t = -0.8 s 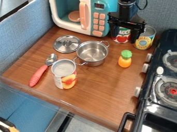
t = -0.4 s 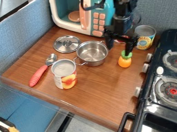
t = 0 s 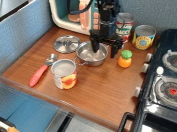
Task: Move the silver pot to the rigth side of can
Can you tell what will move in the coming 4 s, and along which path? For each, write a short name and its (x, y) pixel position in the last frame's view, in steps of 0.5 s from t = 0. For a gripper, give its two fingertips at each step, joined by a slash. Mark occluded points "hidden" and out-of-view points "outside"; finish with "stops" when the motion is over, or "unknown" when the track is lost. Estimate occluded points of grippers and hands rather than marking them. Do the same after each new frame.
silver pot: (92, 53) (92, 53) (92, 53) (92, 51) (105, 47) (109, 65) (101, 85) (100, 88) (99, 90)
robot gripper: (95, 52)/(112, 58) (96, 58)/(109, 63) (98, 61)/(105, 66) (101, 52)/(105, 56) (118, 48)/(122, 51) (124, 67)/(128, 71) (114, 88)/(118, 92) (114, 86)/(126, 92) (114, 84)/(131, 93)

